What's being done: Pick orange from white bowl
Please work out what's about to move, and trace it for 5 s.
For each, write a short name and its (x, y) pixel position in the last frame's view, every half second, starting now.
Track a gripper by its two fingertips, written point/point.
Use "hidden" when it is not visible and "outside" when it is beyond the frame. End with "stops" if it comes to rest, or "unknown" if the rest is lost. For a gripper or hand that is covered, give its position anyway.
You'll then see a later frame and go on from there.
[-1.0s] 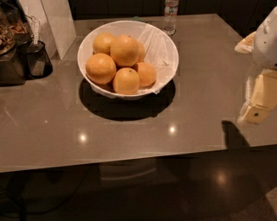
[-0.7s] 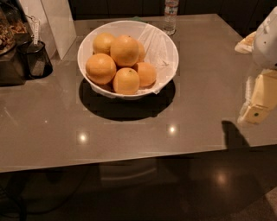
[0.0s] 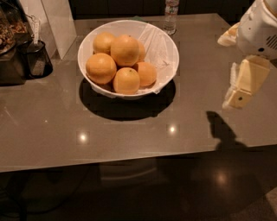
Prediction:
robot gripper: (219, 42)/(225, 107) (192, 32)/(200, 89) (182, 27)/(190, 82) (171, 26)/(181, 79) (145, 27)/(160, 76) (133, 27)/(148, 74) (129, 26)/(144, 73) (126, 27)/(139, 71) (124, 34)/(134, 67) (123, 32)/(136, 71) (122, 29)/(135, 72)

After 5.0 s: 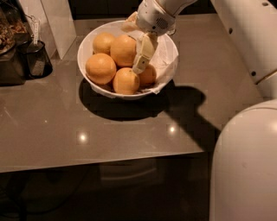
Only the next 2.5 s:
orange: (124, 50) (124, 50) (124, 50) (128, 49) (131, 47) (134, 46)
robot gripper: (122, 29)/(135, 72) (120, 34)/(130, 70) (122, 38)/(126, 65) (125, 36)/(129, 65) (128, 34)/(133, 64) (130, 33)/(135, 63)

